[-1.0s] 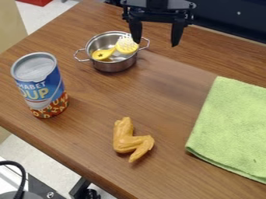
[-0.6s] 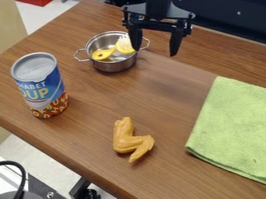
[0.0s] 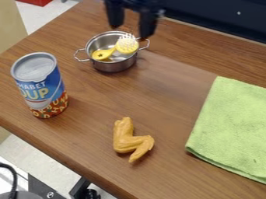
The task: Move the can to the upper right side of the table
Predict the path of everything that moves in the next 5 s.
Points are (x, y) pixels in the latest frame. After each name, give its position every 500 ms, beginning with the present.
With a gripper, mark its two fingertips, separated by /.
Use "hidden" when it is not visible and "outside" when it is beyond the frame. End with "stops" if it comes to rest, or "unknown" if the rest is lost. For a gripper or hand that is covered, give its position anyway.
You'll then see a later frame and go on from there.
alphabet soup can: (41, 85) (41, 85) (41, 85) (41, 85) (41, 85) (42, 85) (50, 82) (69, 80) (89, 80) (109, 80) (129, 77)
black robot gripper: (116, 28)/(145, 38) (64, 27)/(88, 41) (12, 27)/(31, 43) (2, 44)/(5, 64) (0, 70)/(0, 95) (3, 73)/(10, 98) (14, 73)/(25, 97) (34, 75)/(46, 99) (56, 77)/(68, 101) (77, 79)/(91, 103) (97, 78)/(113, 100)

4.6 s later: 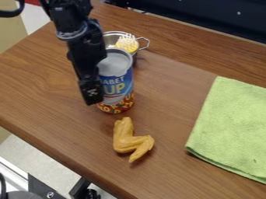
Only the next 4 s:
alphabet soup can: (113, 80) (133, 76) (152, 72) (164, 66) (172, 58) (180, 50) (183, 47) (184, 44) (185, 43)
black robot gripper: (81, 80)/(95, 103) (101, 77)/(118, 99) (120, 75)/(140, 95) (133, 69)/(156, 88) (142, 62)/(166, 79) (150, 55)/(177, 70) (147, 47)/(175, 61) (140, 40)/(169, 52) (136, 36)/(166, 46)

